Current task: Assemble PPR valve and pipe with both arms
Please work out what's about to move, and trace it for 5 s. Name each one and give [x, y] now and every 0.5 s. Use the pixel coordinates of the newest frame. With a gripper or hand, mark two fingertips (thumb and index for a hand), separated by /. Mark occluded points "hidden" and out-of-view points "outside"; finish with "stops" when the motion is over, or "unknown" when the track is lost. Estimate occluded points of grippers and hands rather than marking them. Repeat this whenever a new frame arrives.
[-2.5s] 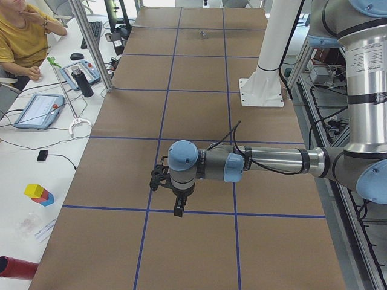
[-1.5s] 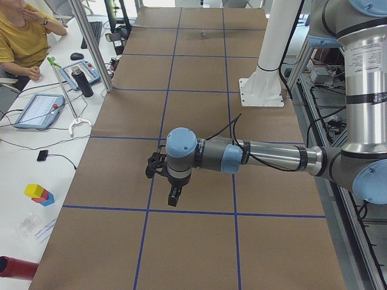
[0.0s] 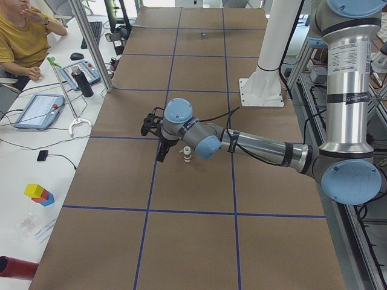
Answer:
white PPR valve: [187, 154] [187, 154] [187, 154] [187, 154] [187, 154] [187, 151] [181, 133] [184, 111] [186, 95] [185, 89] [183, 84]
robot's left gripper: [159, 160]/[167, 143] [175, 152]/[182, 136] [181, 156]/[187, 142] [184, 159]/[190, 146] [185, 160]/[191, 148] [186, 156]/[189, 150] [182, 142]/[184, 136] [181, 116]/[182, 110] [187, 92]/[187, 87] [184, 84]/[184, 80] [184, 85]/[183, 81]

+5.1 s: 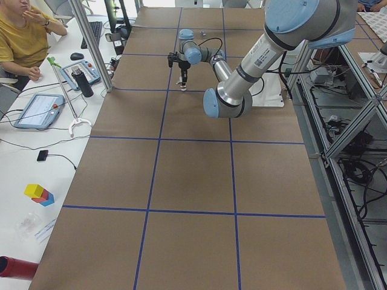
robot's left gripper: [184, 86]/[183, 82] [184, 86]/[184, 82] [185, 86]/[185, 77] [184, 83]/[185, 73] [175, 93]/[181, 84] [154, 125]/[165, 115] [154, 171]/[166, 156] [153, 203]/[165, 183] stops
robot's right gripper: [197, 7]/[195, 2] [197, 7]/[195, 2] [197, 7]/[195, 2] [196, 7]/[195, 2] [196, 7]/[194, 2] [195, 7]/[193, 2] [195, 13]/[194, 9] [198, 23]/[196, 18] [201, 31]/[199, 25] [202, 37]/[201, 31] [203, 38]/[202, 34]

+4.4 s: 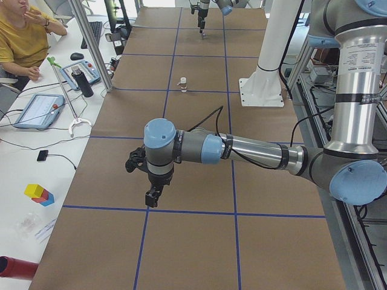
small metal pipe fitting: [203, 34] [203, 34] [202, 35] [198, 35] [193, 35] [189, 41] [184, 51] [179, 60] [180, 63] [181, 68] [182, 73]
hand on the right: [28, 16]/[25, 13] [29, 16]/[26, 12] [29, 16]/[27, 12] [29, 16]/[27, 12] [29, 16]/[27, 12] [29, 16]/[26, 12] [29, 16]/[26, 12] [28, 16]/[26, 12] [30, 17]/[28, 13] [34, 20]/[31, 15] [38, 23]/[34, 17]
robot's left gripper: [155, 205]/[166, 185] [155, 205]/[166, 185] [154, 204]/[166, 185] [155, 205]/[166, 186] [165, 210]/[170, 188] [177, 207]/[179, 185] stops
robot's right gripper: [202, 36]/[200, 31] [203, 38]/[202, 33] [203, 38]/[202, 36] [201, 38]/[200, 37] [193, 38]/[192, 37] [184, 36]/[184, 35] [180, 48]/[181, 46] [177, 60]/[179, 58] [179, 68]/[182, 66] [181, 73]/[184, 71] [180, 75]/[183, 73]

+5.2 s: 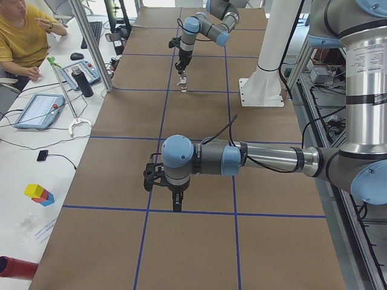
hand on the right: [39, 24]/[36, 18] [46, 31]/[45, 26] [52, 37]/[55, 33] outside outside outside outside outside outside outside outside
robot's left gripper: [178, 207]/[179, 184] [178, 207]/[179, 184] [178, 207]/[179, 184] [178, 207]/[179, 184] [178, 207]/[179, 184] [180, 210]/[181, 187] [183, 213]/[183, 190] [180, 219]/[183, 197] [183, 223]/[187, 200] stops
robot's right gripper: [180, 75]/[183, 73] [181, 76]/[183, 74] [181, 76]/[184, 74] [181, 76]/[184, 73] [178, 75]/[185, 68] [168, 59]/[174, 52] [168, 36]/[170, 30] [176, 25]/[175, 19] [191, 17]/[190, 12] [198, 11]/[198, 6] [195, 7]/[195, 2]

